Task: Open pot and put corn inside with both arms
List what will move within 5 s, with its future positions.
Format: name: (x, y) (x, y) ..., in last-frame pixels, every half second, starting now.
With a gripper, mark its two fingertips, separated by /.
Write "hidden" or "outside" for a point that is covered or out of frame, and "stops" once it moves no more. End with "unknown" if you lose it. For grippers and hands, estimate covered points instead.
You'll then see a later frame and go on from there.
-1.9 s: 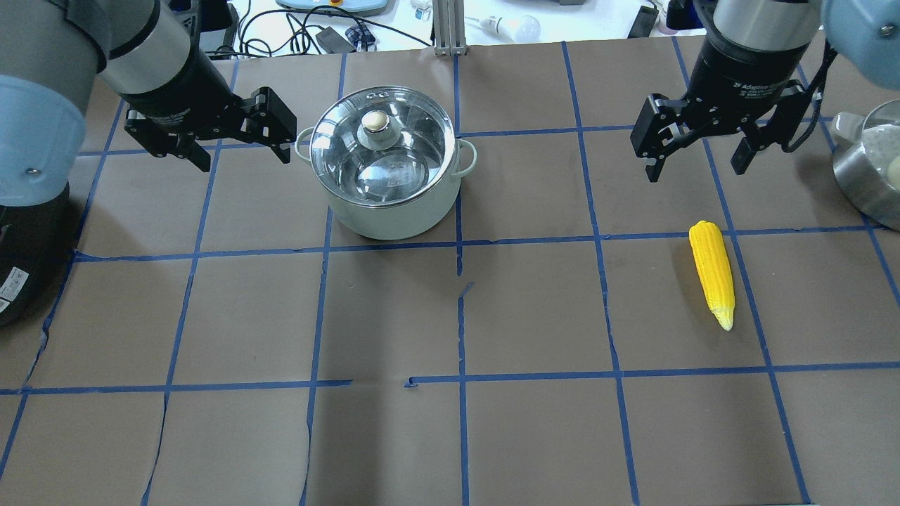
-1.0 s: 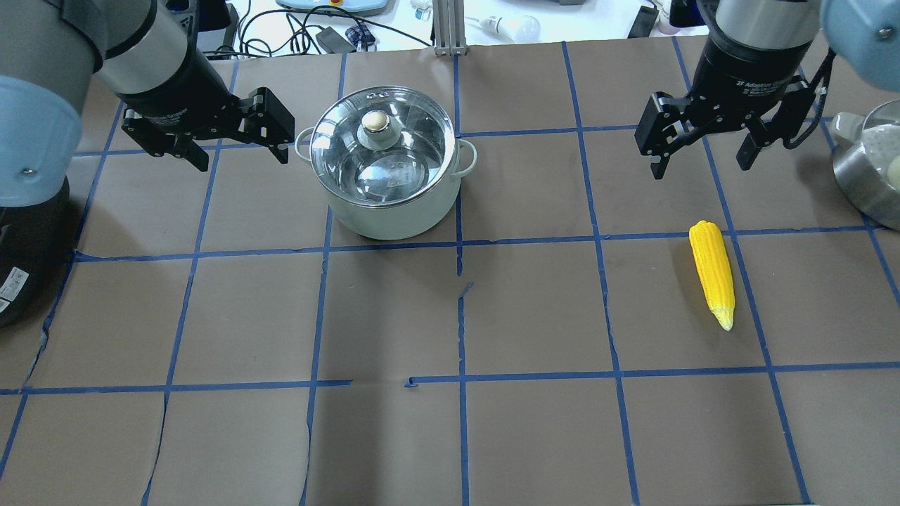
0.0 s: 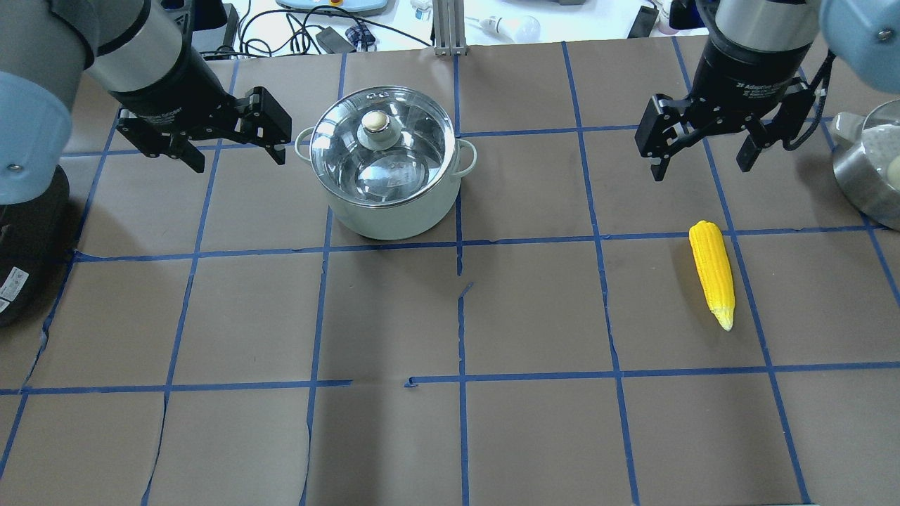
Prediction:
glass pot lid: (382, 145) (382, 145) (382, 145) (382, 145) (382, 145) (382, 145) (382, 145) (382, 145) (373, 143) (340, 136) (306, 129)
yellow corn cob: (713, 273) (713, 273) (713, 273) (713, 273) (713, 273) (713, 273) (713, 273) (713, 273) (712, 266) (707, 240) (703, 215)
robot's left gripper: (206, 167)/(280, 158) (205, 168)/(279, 160) (204, 168)/(278, 160) (220, 154)/(289, 148) (290, 124)/(349, 119) (334, 122)/(389, 117) (346, 127)/(397, 122) (353, 127)/(394, 123) (357, 123)/(396, 119) (363, 116)/(391, 114) (327, 95)/(355, 93)
robot's right gripper: (659, 175)/(738, 166) (659, 173)/(738, 165) (671, 166)/(749, 160) (707, 196)/(781, 199) (706, 214)/(777, 218) (689, 238)/(752, 242) (689, 242)/(749, 245) (685, 241)/(741, 241) (688, 254)/(741, 250) (691, 263)/(719, 262) (696, 224)/(721, 223)

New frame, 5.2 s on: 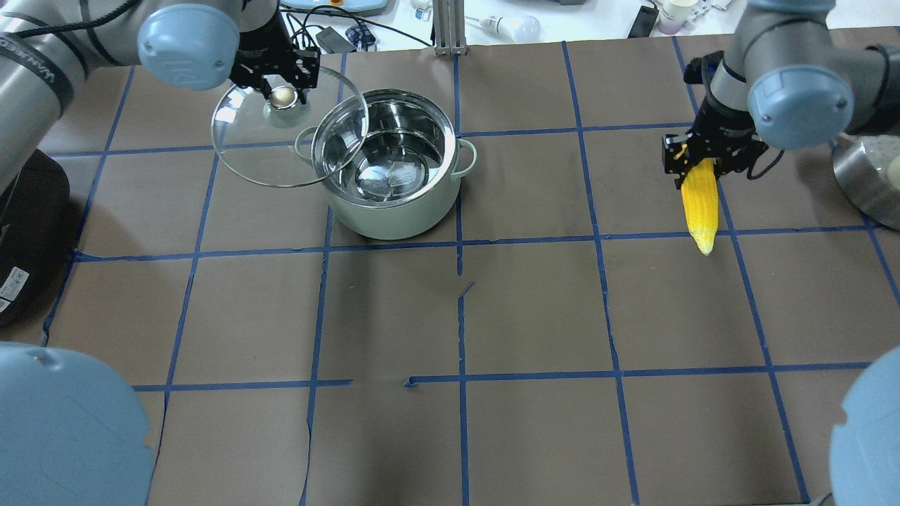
glass pot lid: (290, 125) (243, 170) (197, 216) (181, 239) (193, 243) (199, 245) stops
yellow corn cob: (700, 202) (587, 167) (473, 132) (408, 123) (389, 138) (381, 149) (380, 156) stops
robot's left gripper: (274, 99)/(303, 99) (182, 138)/(210, 136) (155, 200)/(180, 198) (169, 222)/(193, 220) (179, 225)/(203, 224) (178, 225)/(204, 225) (158, 214)/(204, 214) (150, 183)/(200, 183) (170, 140)/(230, 133) (224, 134)/(294, 126) (237, 149)/(310, 141)
robot's right gripper: (680, 187)/(707, 187) (588, 127)/(611, 128) (465, 95)/(486, 99) (382, 99)/(401, 102) (372, 119)/(392, 119) (352, 108)/(405, 104) (369, 108)/(427, 102) (489, 101)/(553, 99) (596, 141)/(666, 142) (612, 192)/(684, 193) (621, 193)/(695, 195)

